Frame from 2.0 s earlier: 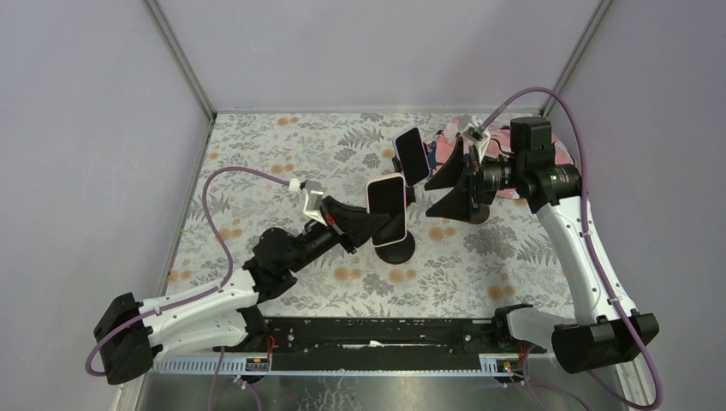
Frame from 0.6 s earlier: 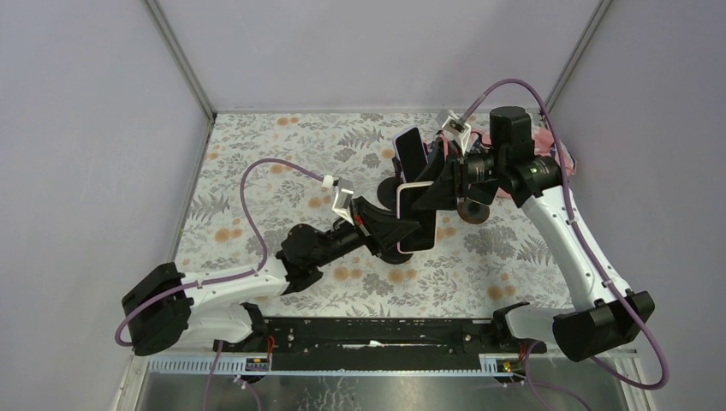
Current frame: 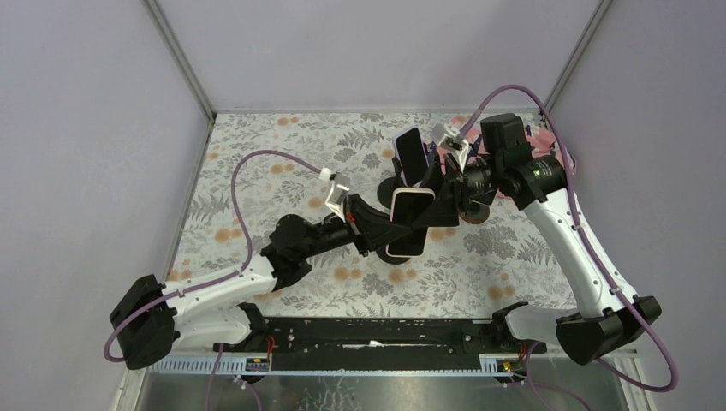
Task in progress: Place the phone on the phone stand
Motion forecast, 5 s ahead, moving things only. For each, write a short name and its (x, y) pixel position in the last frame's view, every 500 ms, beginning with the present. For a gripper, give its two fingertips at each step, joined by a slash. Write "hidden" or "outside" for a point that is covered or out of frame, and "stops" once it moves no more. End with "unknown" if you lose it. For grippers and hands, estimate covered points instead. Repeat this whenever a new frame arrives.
phone in a cream case: (410, 223) (411, 226) (411, 226) (411, 226) (421, 219) (445, 200) stops
black round-base phone stand: (395, 235) (395, 235) (395, 235) (395, 235) (395, 235) (395, 235) (395, 235) (396, 238) (395, 246) (394, 253) (393, 260)
robot's left gripper: (411, 224)/(412, 225) (414, 227)/(414, 228) (413, 227)/(413, 228) (414, 228)/(414, 229) (382, 214)/(389, 238) (359, 237)/(379, 254) (386, 213)/(405, 226) (399, 219)/(401, 221) (400, 248)/(401, 252) (388, 243)/(393, 261) (379, 266)/(382, 272)
robot's right gripper: (412, 225)/(405, 208) (407, 227)/(404, 219) (407, 225)/(403, 217) (406, 221)/(405, 218) (420, 212)/(419, 209) (445, 191)/(445, 188) stops

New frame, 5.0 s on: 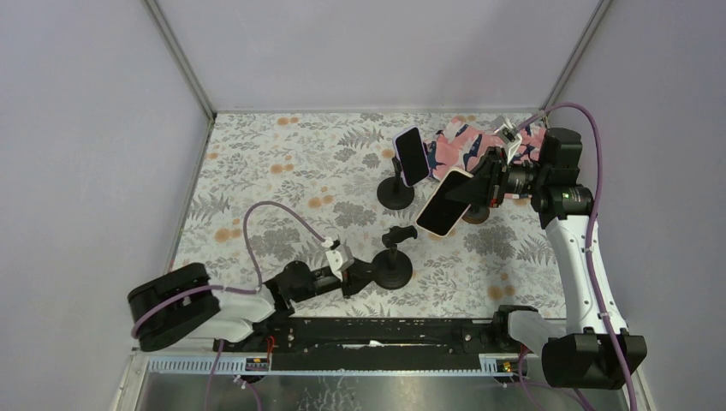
phone in a cream case: (445, 202) (445, 202) (444, 203) (441, 205) (437, 208) (429, 209) (415, 212) (420, 208) (435, 201) stops
black round-base phone stand: (392, 260) (393, 259) (394, 257) (397, 252) (399, 247) stops
robot's left gripper: (379, 267)/(382, 273) (376, 289)/(376, 289) (387, 279)/(387, 279) (376, 263)/(376, 263) (347, 229)/(369, 246) (346, 228)/(365, 241) (349, 225)/(366, 241) (362, 238)/(379, 254) (385, 228)/(407, 245) (401, 232)/(406, 235) (398, 233)/(400, 235)
robot's right gripper: (446, 193)/(446, 191) (446, 194)/(446, 192) (446, 194)/(446, 191) (446, 198)/(446, 195) (446, 199)/(446, 196) (430, 199)/(430, 196) (416, 201)/(415, 198) (413, 201)/(412, 197) (433, 193)/(433, 190) stops

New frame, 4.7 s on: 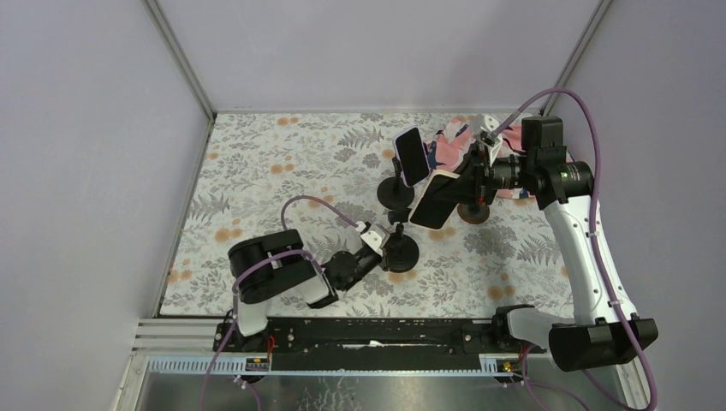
phone in a cream case: (436, 200) (433, 203) (418, 206) (404, 211) (399, 222) (412, 228) (429, 226) stops
robot's left gripper: (400, 232)/(403, 234) (398, 235)/(401, 241) (376, 235)/(386, 251) (362, 231)/(373, 248) (360, 223)/(369, 234) (362, 220)/(376, 233) (381, 214)/(395, 221) stops
robot's right gripper: (434, 194)/(434, 191) (432, 197)/(432, 194) (430, 198)/(429, 195) (401, 203)/(399, 199) (393, 223)/(391, 220) (402, 233)/(400, 229) (426, 224)/(425, 220) stops

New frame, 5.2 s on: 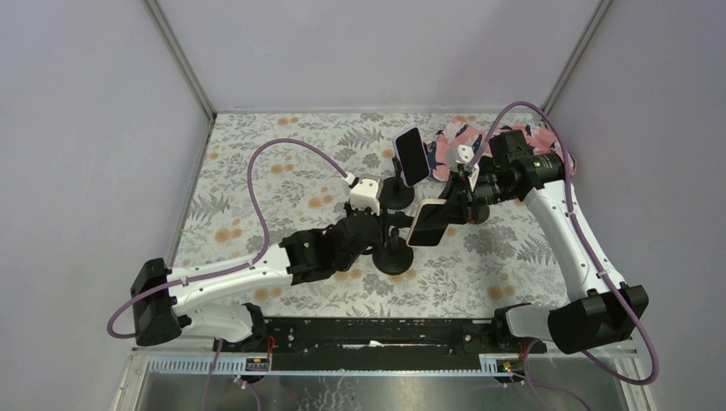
phone in a cream case: (429, 223) (429, 223) (426, 224) (410, 231) (397, 236) (391, 240) (387, 241) (390, 238) (395, 235) (399, 230) (402, 227)
robot's left gripper: (381, 217)/(391, 219) (381, 217)/(390, 220) (383, 219)/(383, 219) (385, 222)/(385, 222) (387, 222)/(387, 222) (385, 223)/(385, 223) (385, 223)/(385, 223) (387, 223)/(387, 223) (388, 225)/(388, 225) (390, 222)/(390, 222) (395, 217)/(395, 217)
robot's right gripper: (425, 220)/(425, 216) (425, 219)/(425, 216) (425, 220)/(424, 216) (412, 227)/(411, 224) (387, 235)/(384, 231) (380, 240)/(378, 237) (380, 240)/(378, 237) (385, 236)/(383, 232) (392, 233)/(391, 229) (399, 226)/(398, 223) (404, 224)/(403, 220)

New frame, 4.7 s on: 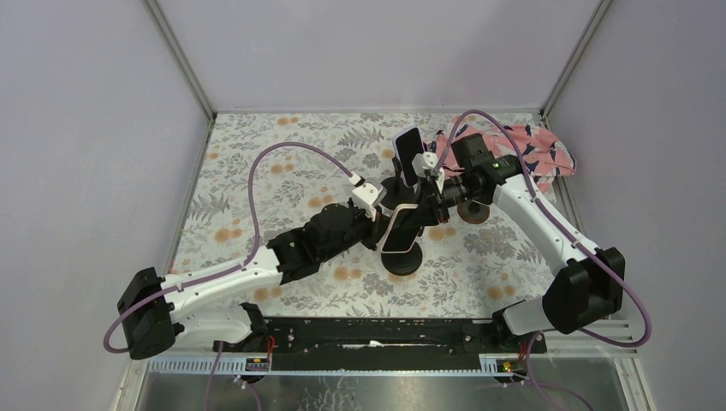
phone in a cream case: (402, 228) (402, 225) (403, 222) (400, 219) (399, 216) (398, 214) (398, 212) stops
robot's left gripper: (393, 220)/(393, 220) (396, 215)/(396, 215) (395, 211)/(395, 211) (393, 210)/(393, 210) (388, 206)/(388, 206) (387, 204)/(387, 204) stops
robot's right gripper: (402, 225)/(401, 221) (406, 221)/(405, 218) (406, 219)/(405, 215) (405, 217)/(405, 214) (404, 214)/(404, 211) (404, 212)/(404, 209) stops

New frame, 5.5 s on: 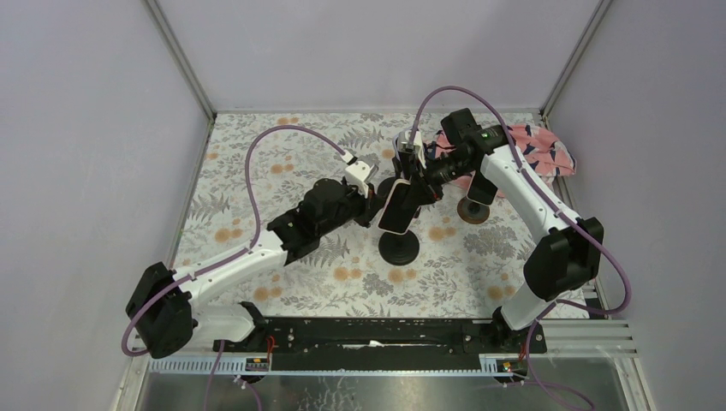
phone in a cream case: (399, 207) (401, 207) (404, 207) (412, 207) stops

